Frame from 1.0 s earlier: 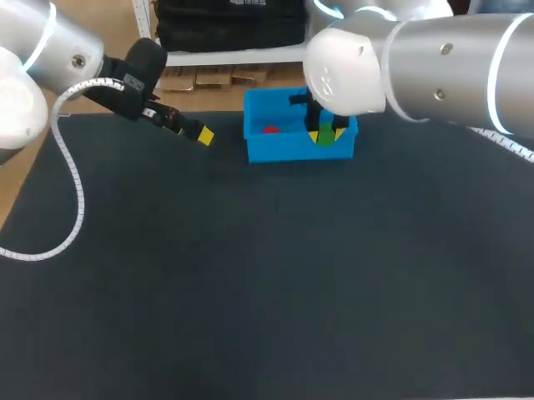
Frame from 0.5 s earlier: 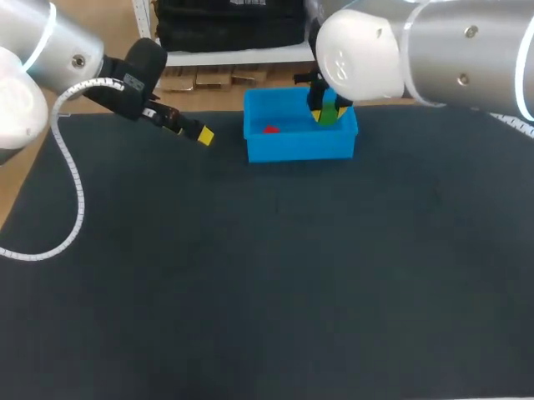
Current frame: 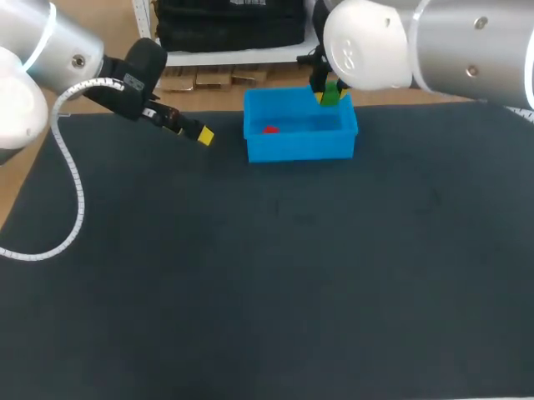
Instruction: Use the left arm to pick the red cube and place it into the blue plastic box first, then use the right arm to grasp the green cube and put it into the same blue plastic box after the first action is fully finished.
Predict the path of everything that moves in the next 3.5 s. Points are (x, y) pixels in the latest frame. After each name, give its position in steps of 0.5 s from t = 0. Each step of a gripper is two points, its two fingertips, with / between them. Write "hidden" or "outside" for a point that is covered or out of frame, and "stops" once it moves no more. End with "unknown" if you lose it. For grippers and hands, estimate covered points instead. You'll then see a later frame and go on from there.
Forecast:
green cube: (330, 93) (330, 74) (331, 59) (330, 59) (329, 63) (323, 68) (320, 76) (320, 87)
robot's right gripper: (321, 100)/(336, 98) (320, 83)/(335, 80) (321, 64)/(336, 63) (319, 61)/(334, 60) (319, 68)/(333, 67) (313, 73)/(327, 72) (311, 80)/(325, 79) (312, 91)/(325, 91)

